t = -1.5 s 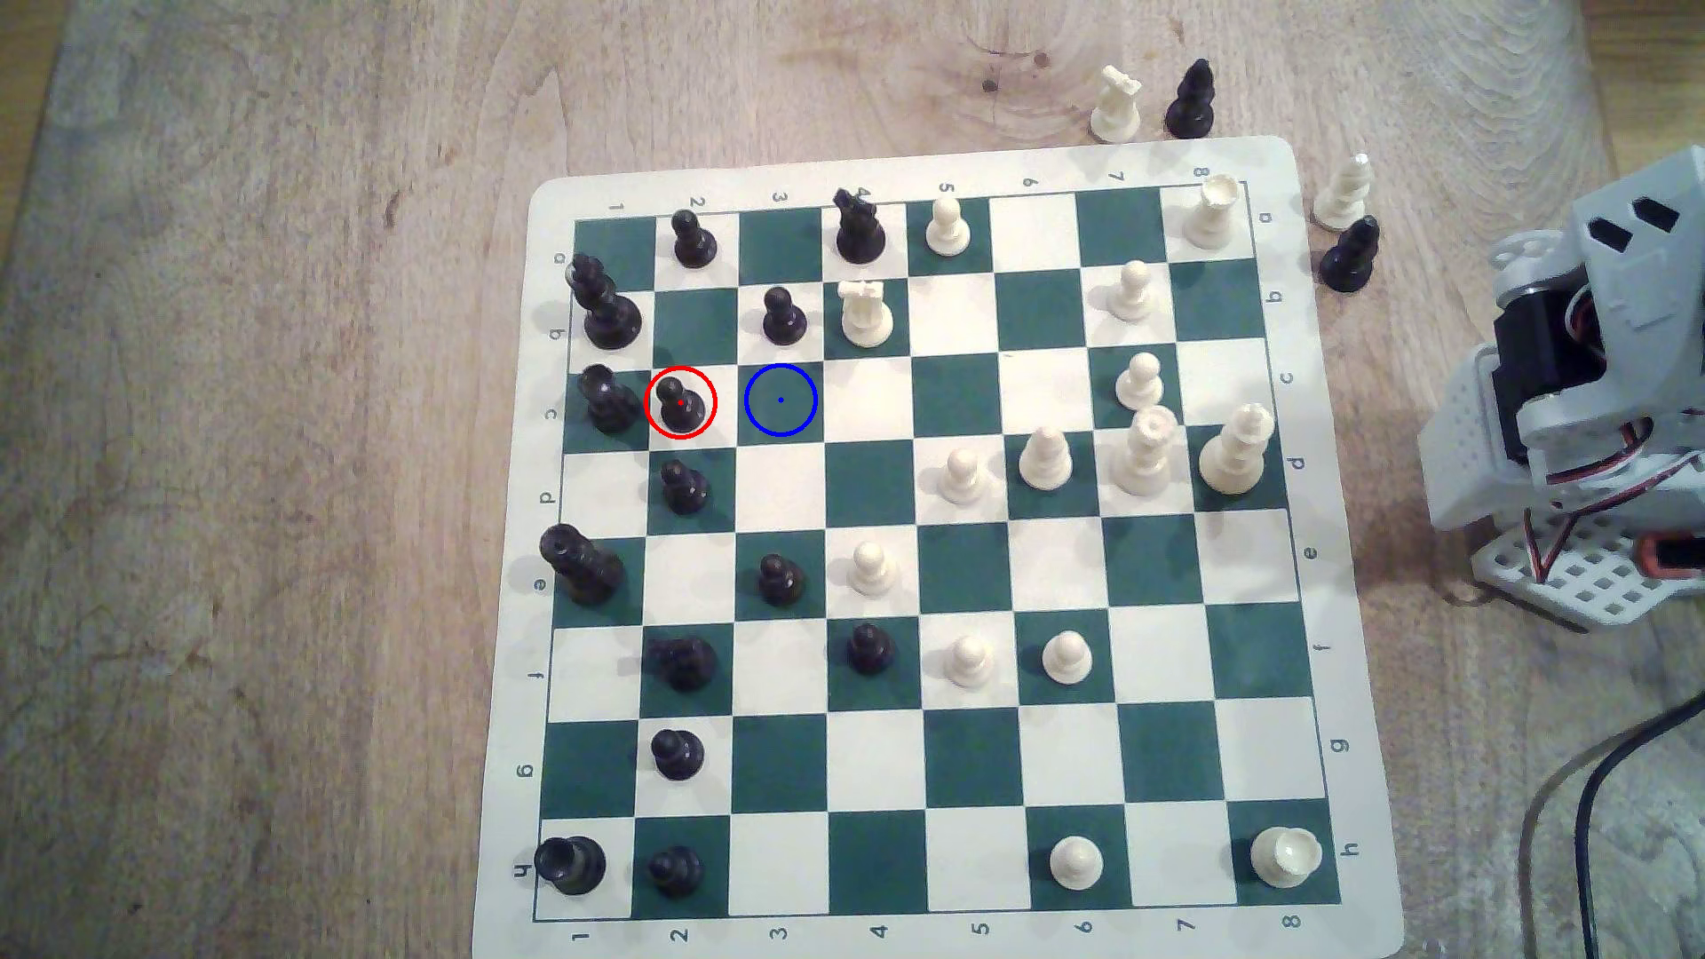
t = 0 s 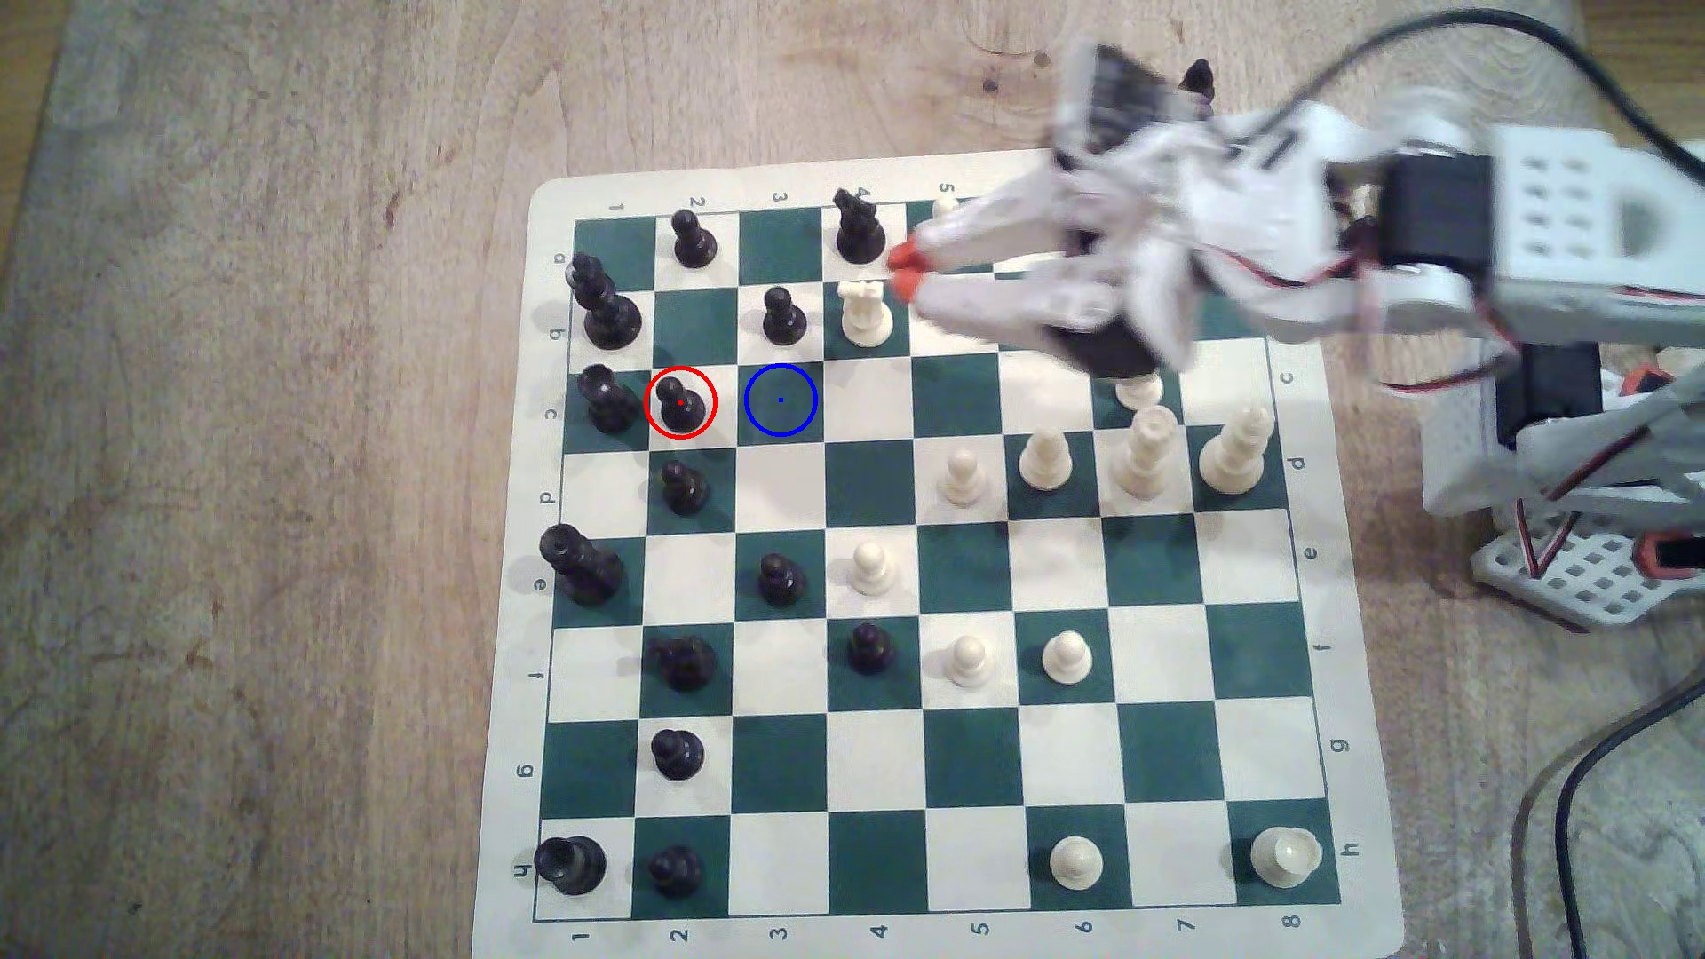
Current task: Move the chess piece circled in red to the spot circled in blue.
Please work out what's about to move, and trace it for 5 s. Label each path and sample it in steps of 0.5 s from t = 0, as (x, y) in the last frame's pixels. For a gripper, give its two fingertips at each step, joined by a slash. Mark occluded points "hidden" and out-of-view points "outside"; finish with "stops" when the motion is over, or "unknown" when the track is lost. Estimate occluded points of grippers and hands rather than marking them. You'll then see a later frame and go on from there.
black pawn: (679, 405) (679, 405) (679, 405) (679, 405) (679, 405) (679, 405) (679, 405) (679, 405) (679, 405) (679, 405) (682, 368)
gripper: (886, 313)/(886, 313) (784, 395)/(784, 394) (701, 399)/(701, 394) (665, 412)/(668, 396) (660, 420)/(665, 395) (666, 409)/(673, 380) (661, 414)/(669, 379) (662, 427)/(669, 398) (649, 426)/(654, 404) (649, 431)/(651, 417) (649, 412)/(652, 398)

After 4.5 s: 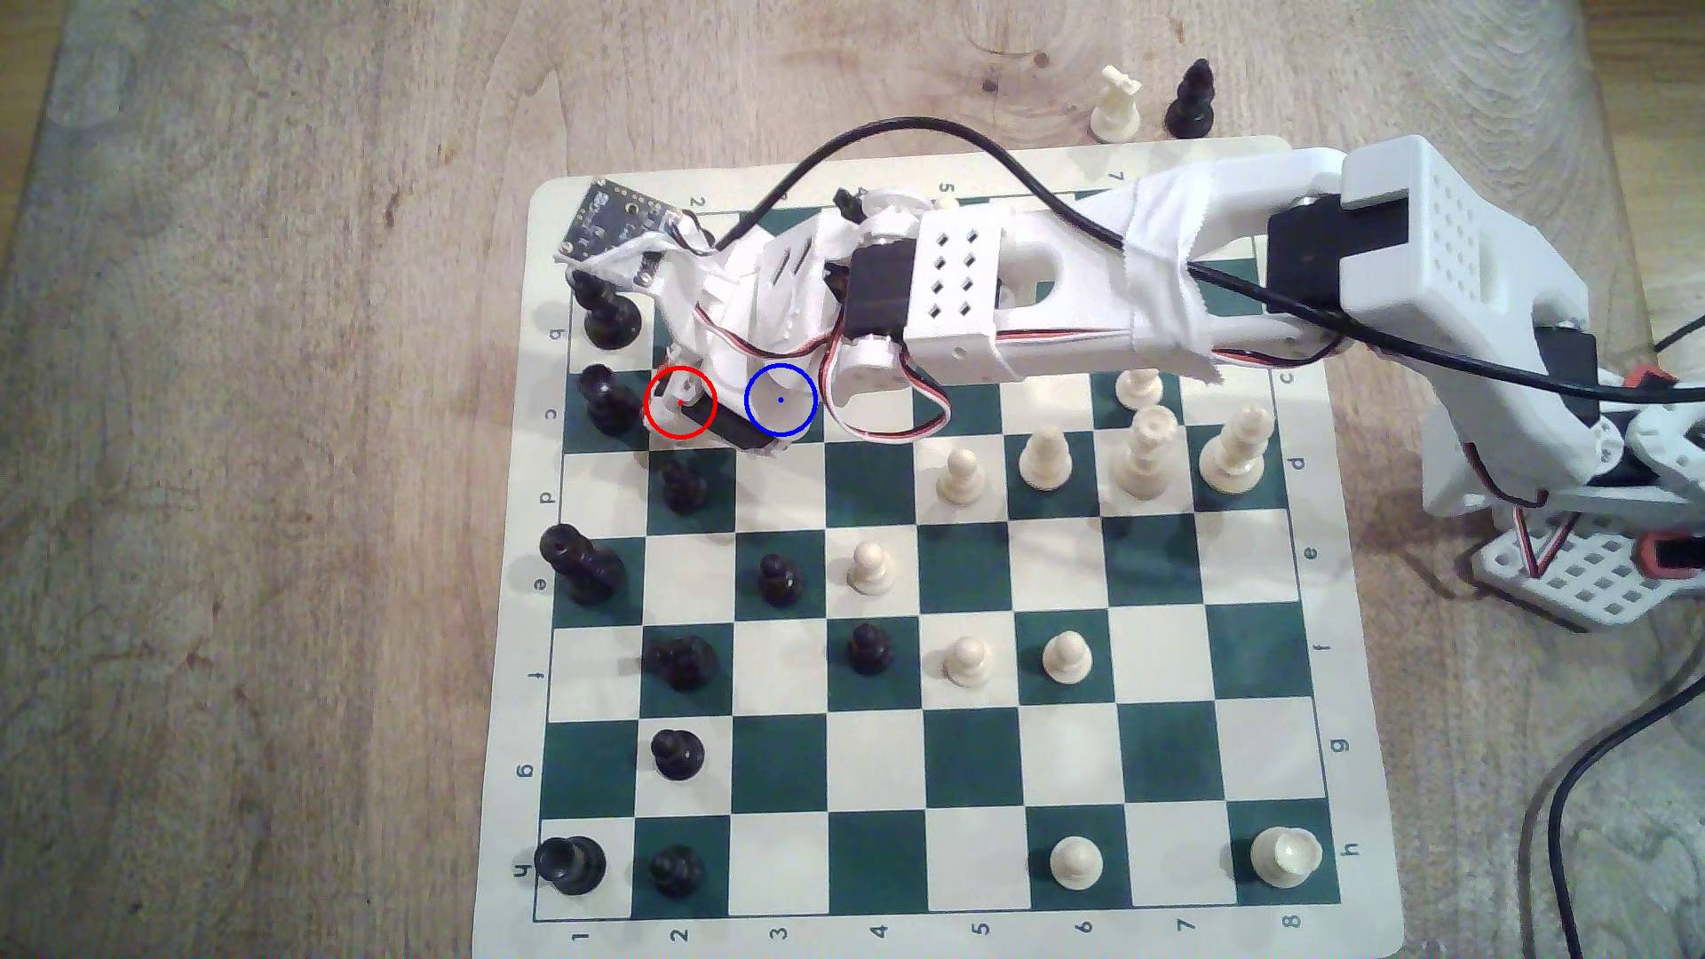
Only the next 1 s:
black pawn: (679, 405) (682, 368) (757, 381)
gripper: (649, 431)/(651, 417) (649, 412)/(652, 398) (726, 415)/(728, 401)

